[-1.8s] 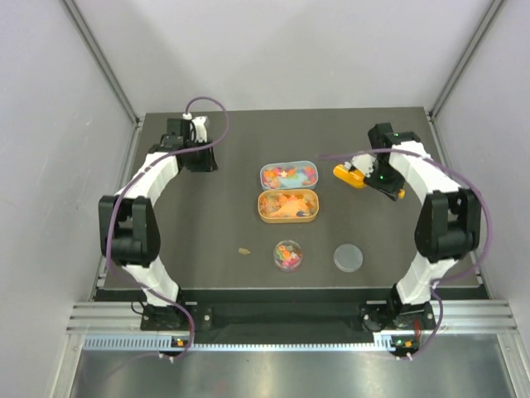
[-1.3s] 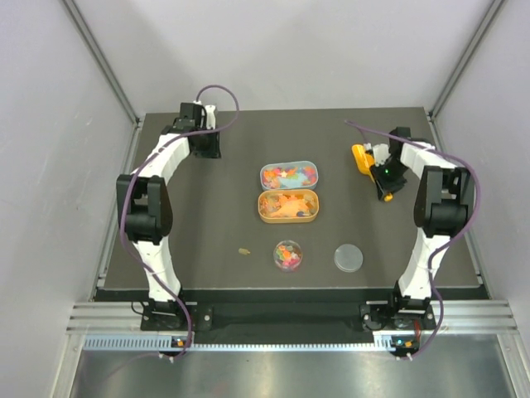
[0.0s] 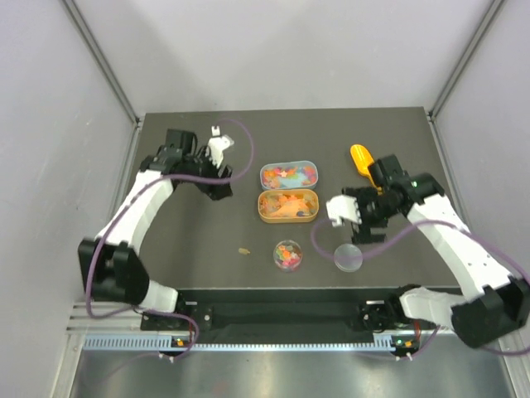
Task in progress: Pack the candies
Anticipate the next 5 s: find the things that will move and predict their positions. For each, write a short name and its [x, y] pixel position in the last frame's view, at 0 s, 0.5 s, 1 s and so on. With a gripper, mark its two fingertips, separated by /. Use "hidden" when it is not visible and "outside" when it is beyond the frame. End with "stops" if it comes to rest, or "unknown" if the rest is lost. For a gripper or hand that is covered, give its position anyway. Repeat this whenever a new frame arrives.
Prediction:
round grey lid: [348, 258] [348, 258] [348, 258] [348, 258] [348, 258] [348, 258] [348, 258] [348, 258] [349, 259] [349, 240] hidden
robot's left gripper: [220, 181]/[232, 194] [260, 233]/[266, 255] [264, 248]/[276, 267] [266, 254]/[279, 273] [272, 249]/[291, 267] [277, 259]/[296, 278] [277, 255]/[296, 274] [274, 253]/[293, 273] [274, 253]/[293, 273] [266, 256]/[284, 277] [225, 202]/[252, 211]
robot's right gripper: [363, 240]/[356, 208] [360, 242]/[355, 210] [358, 236]/[353, 204] [351, 228]/[347, 196] [351, 226]/[344, 194] [357, 246]/[343, 218] [357, 262]/[337, 237] [359, 271]/[338, 249] [358, 269]/[340, 249] [356, 248]/[341, 227] [324, 244]/[306, 223]

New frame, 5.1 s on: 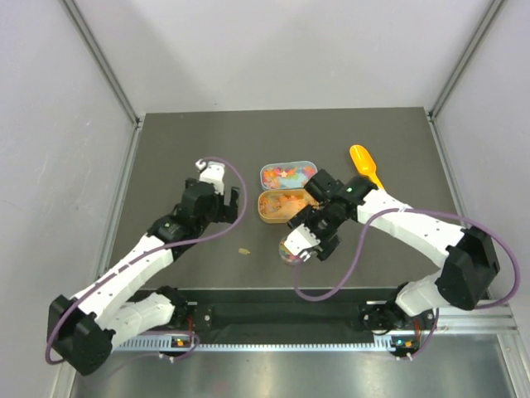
robot's left gripper: [207, 199]/[236, 205] [188, 202]/[217, 205] [191, 208]/[219, 210] [193, 210]/[221, 212] [193, 210]/[220, 212] [193, 211]/[220, 213] [193, 211]/[220, 213] [194, 214]/[221, 216] [196, 215]/[223, 217] [200, 207]/[226, 211] [214, 220]/[228, 221]
robot's right gripper: [317, 249]/[299, 229] [304, 254]/[285, 236] [304, 255]/[285, 237] [301, 253]/[282, 235] [300, 255]/[281, 238] [302, 257]/[283, 240] [302, 257]/[283, 240] [301, 256]/[283, 239] [301, 256]/[280, 234] [307, 253]/[289, 231] [294, 244]/[292, 241]

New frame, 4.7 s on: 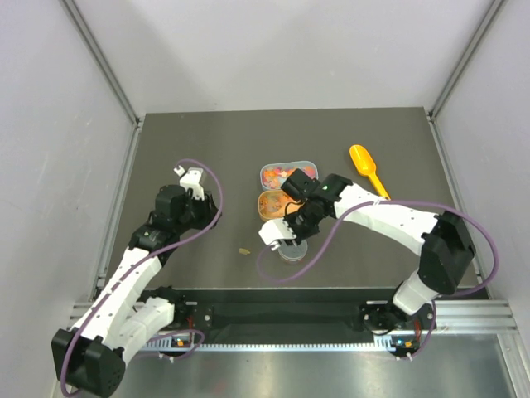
robot's left gripper: [212, 211]/[221, 212] [216, 220]/[231, 222] [212, 209]/[231, 215] [222, 193]/[243, 212] [250, 250]/[268, 267] [269, 252]/[283, 276] [282, 245]/[295, 269] [287, 248]/[299, 267] [286, 248]/[300, 271] [289, 242]/[303, 266] [291, 244]/[302, 264]
robot's right gripper: [296, 239]/[294, 236] [294, 247]/[291, 243] [291, 248]/[287, 242] [316, 239]/[307, 207] [341, 231]/[344, 198] [334, 226]/[337, 194] [329, 232]/[332, 202] [327, 242]/[323, 212] [318, 246]/[305, 218] [316, 255]/[300, 228] [313, 256]/[297, 230]

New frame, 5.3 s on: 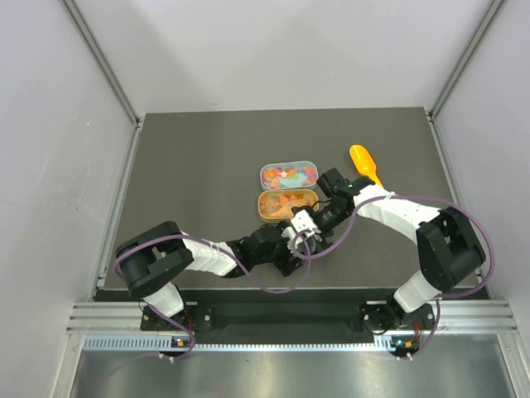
clear round candy jar: [302, 247] hidden hidden hidden hidden hidden [328, 253] stops
round grey lid: [302, 244] [302, 243] [301, 243] [301, 243] [301, 245] [309, 250] [328, 249] stops
robot's left gripper: [291, 244]/[302, 264] [291, 243]/[303, 264] [291, 243]/[303, 264] [291, 243]/[302, 264] [290, 244]/[301, 265] [296, 247]/[306, 268] [319, 244]/[326, 267] [324, 244]/[331, 267] [322, 245]/[327, 269] stops
robot's right gripper: [309, 256]/[293, 230] [308, 254]/[293, 231] [306, 254]/[294, 232] [305, 257]/[297, 235] [303, 258]/[298, 232] [322, 265]/[316, 235] [337, 263]/[334, 232] [347, 259]/[337, 229] [342, 260]/[328, 232] [340, 261]/[324, 234] [338, 260]/[325, 237]

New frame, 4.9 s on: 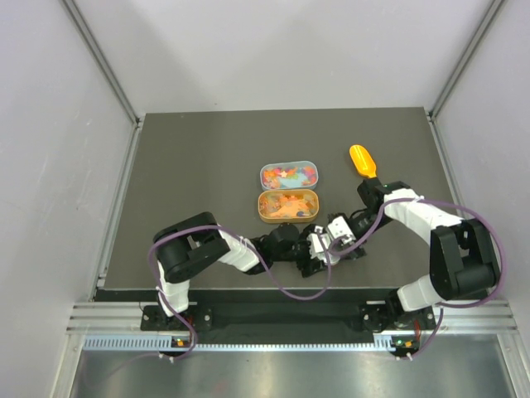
round grey lid: [330, 249] [329, 249] [324, 252] [320, 254] [323, 253] [326, 252] [328, 251] stops
robot's right gripper: [339, 260]/[325, 237] [336, 260]/[327, 238] [330, 265]/[326, 241] [329, 269]/[325, 239] [346, 265]/[334, 237] [352, 252]/[335, 227] [349, 261]/[330, 238] [342, 255]/[323, 232] [343, 262]/[322, 239] [343, 264]/[322, 240] [348, 267]/[329, 242]

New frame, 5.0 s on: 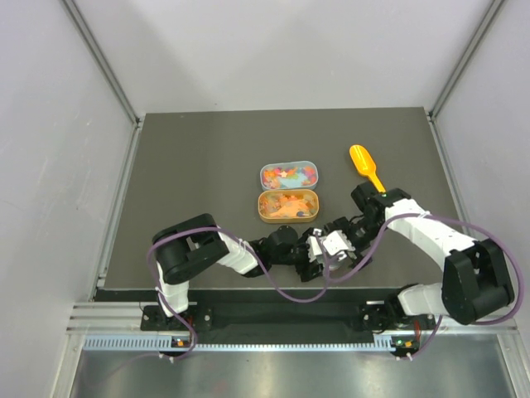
robot's right gripper: [349, 267]/[330, 242] [357, 273]/[340, 246] [368, 287]/[352, 259] [363, 262]/[351, 236] [349, 250]/[333, 226] [344, 260]/[324, 238] [346, 266]/[327, 242] [351, 269]/[334, 243] [359, 281]/[342, 254] [355, 266]/[342, 240] [345, 256]/[332, 231]

